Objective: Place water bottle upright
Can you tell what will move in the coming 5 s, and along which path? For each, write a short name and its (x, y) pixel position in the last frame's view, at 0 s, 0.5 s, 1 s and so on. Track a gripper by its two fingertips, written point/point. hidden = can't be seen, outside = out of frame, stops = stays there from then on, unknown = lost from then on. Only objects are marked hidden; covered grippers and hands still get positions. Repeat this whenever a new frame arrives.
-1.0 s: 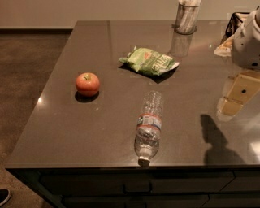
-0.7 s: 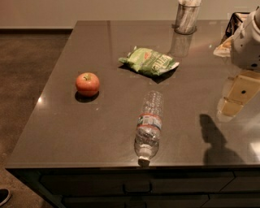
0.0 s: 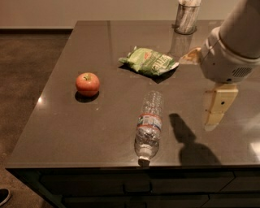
clear plastic water bottle: (149, 124) (149, 124) (149, 124) (149, 124) (149, 124) (150, 123) (152, 119) (155, 106) (156, 93) (154, 87) (153, 80)
robot gripper with tan fingers: (179, 61)/(208, 129) (148, 74)/(195, 135) (130, 90)/(186, 142) (119, 107)/(180, 148) (115, 115)/(178, 148) (126, 117)/(168, 141) (139, 117)/(162, 133) (141, 102)/(157, 119) (143, 85)/(154, 106) (146, 74)/(149, 97) (146, 68)/(145, 88)

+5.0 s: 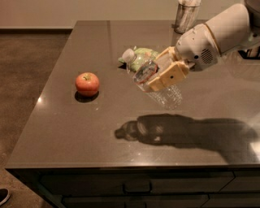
clear plastic water bottle: (153, 80) (154, 79) (154, 81) (154, 83) (154, 83) (154, 84) (154, 85) (153, 86) (152, 87) (154, 85) (160, 84)
robot gripper with tan fingers: (146, 68)/(145, 88) (148, 67)/(144, 86) (150, 69)/(144, 87) (152, 72)/(145, 89) (153, 74)/(146, 89) (154, 75)/(147, 90) (155, 76)/(148, 91) (155, 77)/(147, 92) (154, 78)/(146, 93) (153, 74)/(145, 94) (152, 69)/(146, 101)

